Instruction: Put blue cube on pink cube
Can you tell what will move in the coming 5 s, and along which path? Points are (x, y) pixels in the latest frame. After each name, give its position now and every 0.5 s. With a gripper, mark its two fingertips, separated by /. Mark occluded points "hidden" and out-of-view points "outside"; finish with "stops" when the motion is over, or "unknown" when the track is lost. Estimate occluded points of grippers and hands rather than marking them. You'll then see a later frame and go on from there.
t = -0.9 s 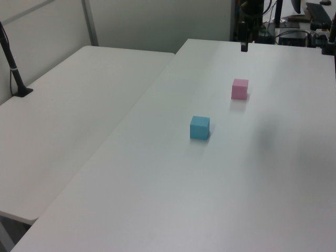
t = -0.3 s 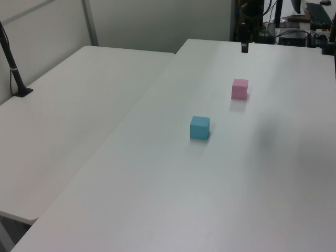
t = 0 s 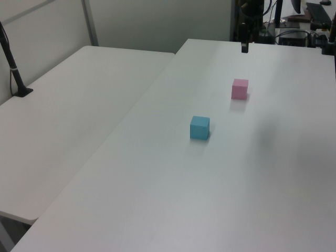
blue cube: (200, 128) (200, 128) (200, 128) (200, 128) (200, 128) (200, 128) (197, 126) (200, 96) (212, 73) (229, 58) (239, 66)
gripper: (255, 43)/(245, 53) (248, 47)/(238, 57) (221, 66)/(213, 78) (203, 89)/(195, 101) (202, 112)/(196, 127) (204, 118)/(199, 132) (201, 122)/(198, 131) (204, 89)/(200, 97) (215, 68)/(211, 75) (233, 51)/(230, 58) (241, 63)/(240, 70)

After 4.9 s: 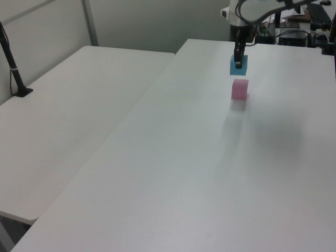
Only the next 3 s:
blue cube: (239, 65) (241, 72) (241, 75) stops
gripper: (241, 61)/(239, 68) (244, 67)/(242, 74) (243, 71)/(241, 78) (244, 68)/(241, 80) (240, 53)/(232, 64) (238, 52)/(230, 62) (246, 45)/(239, 54)

